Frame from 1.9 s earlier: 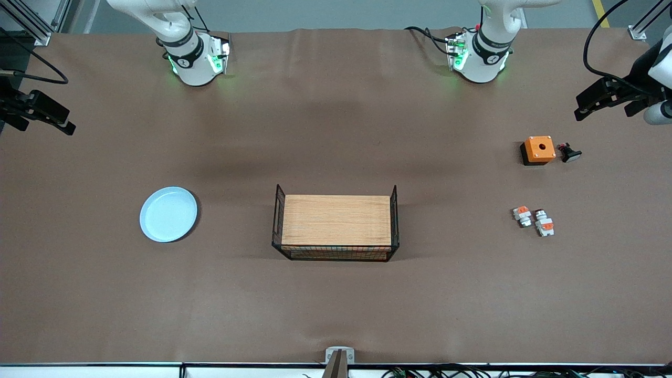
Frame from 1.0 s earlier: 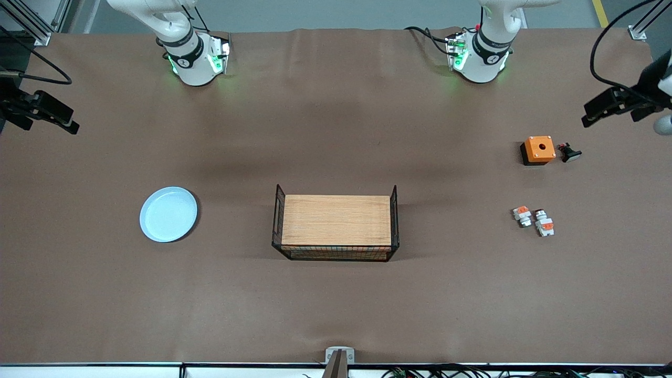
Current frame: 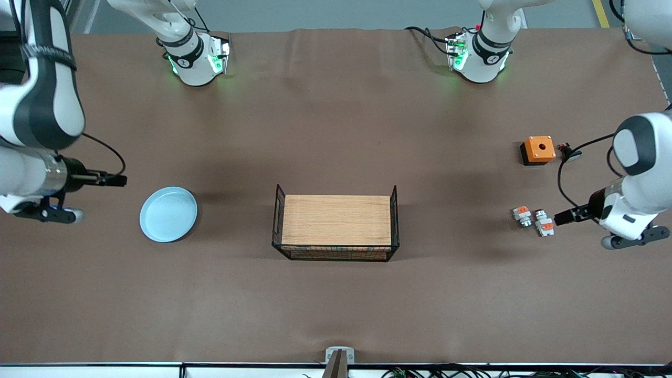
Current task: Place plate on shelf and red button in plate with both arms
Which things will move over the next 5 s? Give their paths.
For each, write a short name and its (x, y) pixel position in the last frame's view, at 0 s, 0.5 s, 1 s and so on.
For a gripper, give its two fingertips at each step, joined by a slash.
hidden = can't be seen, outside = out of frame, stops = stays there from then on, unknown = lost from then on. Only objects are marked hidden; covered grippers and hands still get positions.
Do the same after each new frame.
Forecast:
light blue plate: (168, 214) (168, 214) (168, 214) (168, 214) (169, 216) (172, 219) (169, 206) (188, 187) (242, 176) (295, 164) (320, 180)
red button with white body: (544, 223) (544, 223) (544, 223) (544, 223) (545, 223) (546, 222) (558, 219) (563, 213) (550, 204) (537, 195) (529, 191)
robot's left gripper: (556, 223)/(587, 215) (538, 235)/(565, 227) (534, 233)/(559, 226) (536, 229)/(558, 222) (537, 226)/(556, 219) (539, 224)/(550, 220) (549, 226)/(560, 222) (562, 213)/(575, 211) (551, 198)/(565, 195) (529, 195)/(543, 192) (518, 192)/(532, 188)
robot's right gripper: (91, 178)/(125, 182) (109, 204)/(138, 206) (128, 213)/(151, 215) (135, 216)/(151, 217) (140, 217)/(148, 218) (145, 218)/(145, 219) (137, 209)/(138, 209) (137, 157)/(138, 158) (215, 111)/(216, 112) (288, 114)/(288, 115) (307, 149)/(308, 151)

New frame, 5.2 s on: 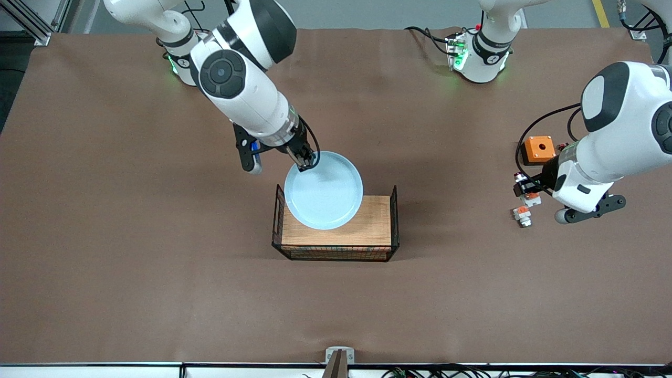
light blue plate: (323, 190) (333, 198) (337, 205) (340, 210) stops
red button with white body: (527, 190) (523, 188) (512, 189) (497, 188) (470, 184) (434, 188) (393, 196) (352, 204) stops
robot's left gripper: (517, 192)/(531, 188) (513, 192)/(526, 187) (504, 190)/(517, 185) (489, 194)/(501, 187) (466, 193)/(478, 185) (413, 179)/(424, 169) (357, 188)/(367, 178) (345, 208)/(354, 198) (344, 220)/(364, 200) (418, 210)/(451, 193) (545, 181)/(586, 171)
robot's right gripper: (312, 156)/(313, 157) (322, 165)/(322, 166) (328, 173)/(329, 174) (329, 178)/(330, 180) (325, 174)/(329, 189) (288, 120)/(302, 152) (169, 87)/(198, 113) (65, 102)/(100, 110) (41, 117)/(81, 122) (23, 113)/(65, 118) (23, 113)/(65, 118)

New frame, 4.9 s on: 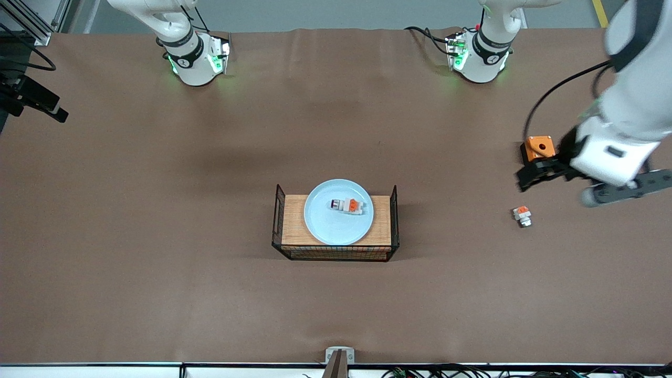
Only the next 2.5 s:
robot's left gripper: (520, 188)/(561, 178) (593, 167)/(637, 158) (607, 149)/(654, 141) (601, 137)/(649, 131) (575, 118)/(620, 115) (570, 116)/(616, 113)
robot's right gripper: (24, 113)/(65, 119) (22, 108)/(65, 115) (23, 108)/(66, 114) (31, 120)/(74, 126) (32, 127)/(75, 132) (30, 127)/(73, 132)

